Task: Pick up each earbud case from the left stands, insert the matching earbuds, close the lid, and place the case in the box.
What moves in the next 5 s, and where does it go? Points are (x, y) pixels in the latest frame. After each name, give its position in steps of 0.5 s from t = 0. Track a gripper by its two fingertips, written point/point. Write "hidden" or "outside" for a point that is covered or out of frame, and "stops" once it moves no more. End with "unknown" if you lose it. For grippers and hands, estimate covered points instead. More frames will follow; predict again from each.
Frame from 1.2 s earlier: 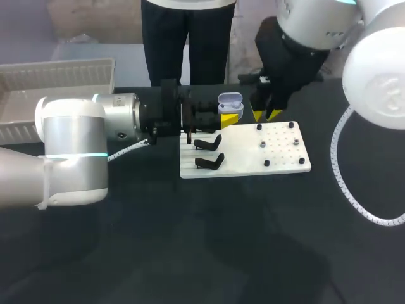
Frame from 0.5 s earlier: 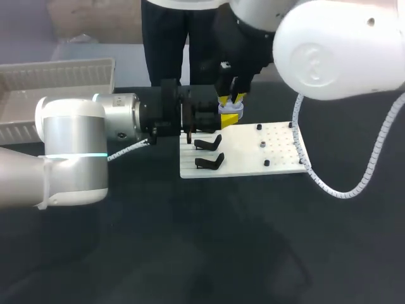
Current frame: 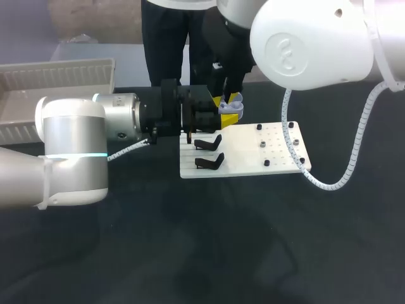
robot's right gripper: (219, 103)/(226, 101) (224, 107)/(231, 105) (224, 107)/(231, 104) (224, 104)/(230, 102) (223, 105)/(230, 102) (223, 105)/(230, 102) (223, 107)/(230, 104) (224, 108)/(230, 105) (223, 109)/(231, 105) (222, 111)/(232, 106) (221, 107)/(233, 101)

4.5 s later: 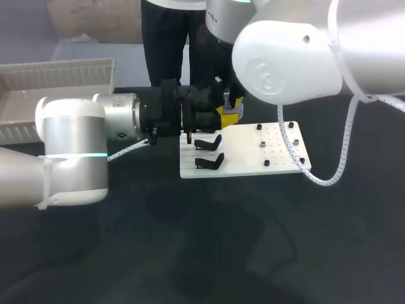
lavender earbud case: (230, 107) (230, 107) (230, 107) (231, 108) (231, 109) (210, 91) (131, 68) (68, 77) (70, 85) (83, 99) (93, 110)
robot's left gripper: (236, 108)/(237, 116) (236, 108)/(237, 116) (236, 108)/(237, 116) (236, 108)/(237, 116) (236, 108)/(237, 116) (216, 88)/(217, 97) (136, 66)/(139, 75) (71, 76)/(76, 85) (71, 84)/(76, 92) (81, 84)/(86, 91) (81, 77)/(94, 94)
robot's right gripper: (222, 111)/(232, 106) (221, 107)/(233, 101) (221, 78)/(236, 75) (229, 90)/(241, 88) (232, 97)/(247, 95) (248, 74)/(272, 78) (250, 89)/(289, 101) (248, 98)/(288, 112) (251, 103)/(290, 118) stops

